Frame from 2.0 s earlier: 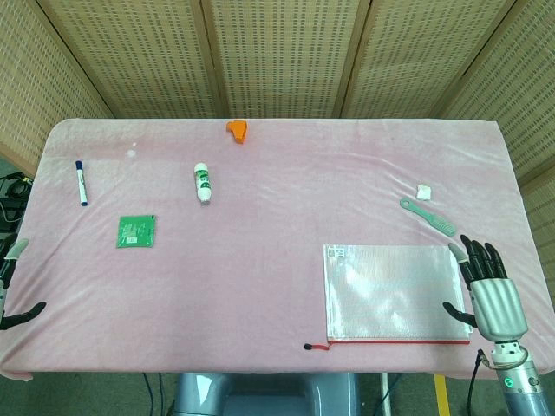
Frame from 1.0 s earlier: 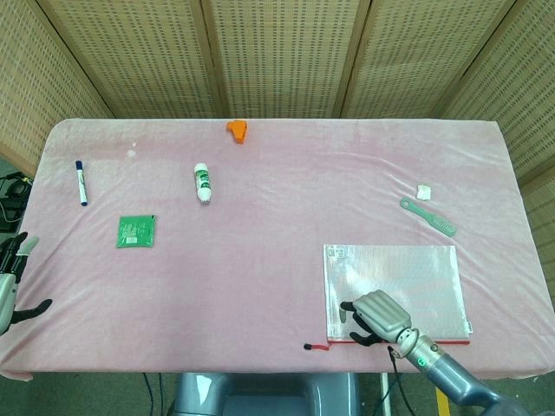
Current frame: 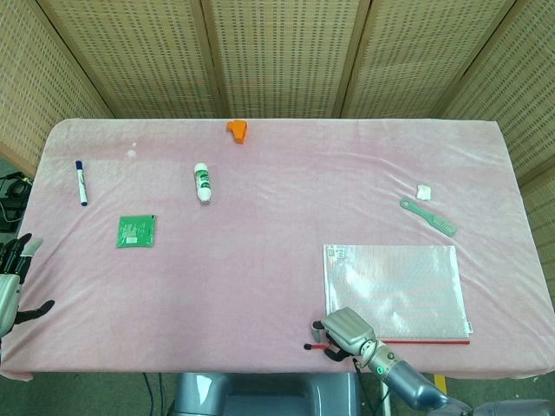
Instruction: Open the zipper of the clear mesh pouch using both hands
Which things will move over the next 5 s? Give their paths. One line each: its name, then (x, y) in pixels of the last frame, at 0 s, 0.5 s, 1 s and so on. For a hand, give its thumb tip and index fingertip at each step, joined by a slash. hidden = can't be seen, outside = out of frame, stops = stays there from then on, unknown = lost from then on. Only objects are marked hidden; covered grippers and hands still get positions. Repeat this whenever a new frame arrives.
clear mesh pouch with red zipper: (395, 294) (395, 294) (395, 294) (395, 294) (383, 291) (366, 283) (320, 285) (318, 284) (317, 283) (316, 278) (316, 277)
left robot hand: (54, 302)/(41, 239) (53, 301)/(40, 239) (53, 301)/(40, 238) (54, 301)/(41, 238) (53, 301)/(40, 238) (49, 300)/(35, 237) (50, 295)/(36, 231) (115, 268)/(114, 207) (216, 270)/(228, 232) (248, 270)/(259, 241) (270, 276)/(270, 244)
right robot hand: (325, 350)/(318, 341) (323, 351)/(318, 344) (321, 352)/(319, 348) (316, 350)/(314, 346) (304, 331)/(303, 326) (290, 294)/(290, 289) (261, 286)/(261, 281) (262, 275)/(261, 269) (266, 261)/(265, 255) (270, 250)/(270, 245) (268, 249)/(268, 244)

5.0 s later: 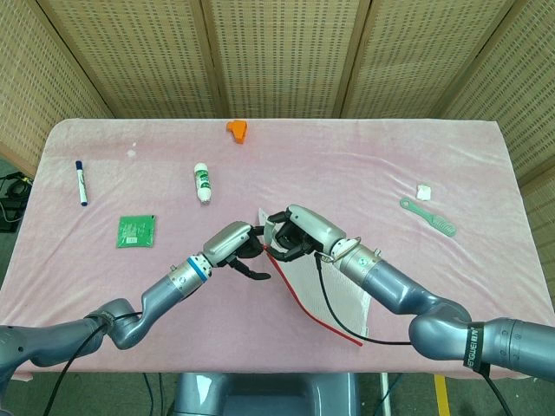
clear mesh pouch with red zipper: (316, 277) (316, 272) (314, 262) (303, 224) (278, 206) (269, 199) (264, 198) (261, 197) (254, 196) (255, 200) (254, 204)
left robot hand: (270, 276)/(270, 244) (270, 258)/(272, 242) (269, 250)/(270, 241) (265, 246)/(269, 235) (263, 250)/(270, 237) (261, 249)/(270, 235) (263, 248)/(271, 234) (261, 239)/(268, 225) (245, 231)/(252, 215) (243, 224)/(247, 209) (239, 215)/(240, 203)
right robot hand: (268, 249)/(268, 244) (273, 247)/(273, 242) (283, 250)/(283, 246) (284, 264)/(284, 259) (287, 254)/(288, 249) (292, 250)/(293, 244) (298, 246)/(299, 241) (302, 247)/(304, 242) (315, 251)/(316, 246) (323, 253)/(323, 248) (335, 260)/(336, 254)

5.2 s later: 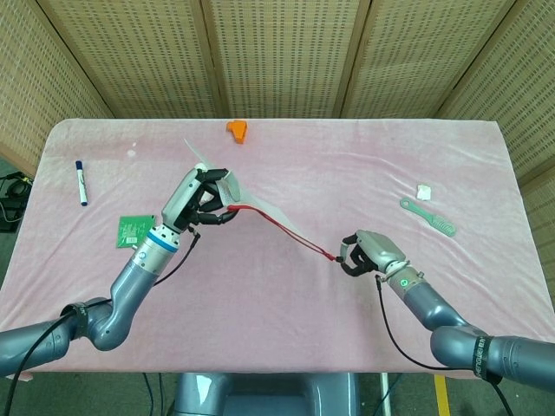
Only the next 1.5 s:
clear mesh pouch with red zipper: (254, 205) (258, 209) (257, 228) (251, 254)
left robot hand: (237, 211)/(237, 200) (234, 208)/(233, 198) (222, 211)/(219, 175) (206, 215)/(199, 140)
right robot hand: (342, 263)/(343, 258) (356, 268)/(356, 262) (369, 267)/(365, 240) (381, 267)/(370, 208)

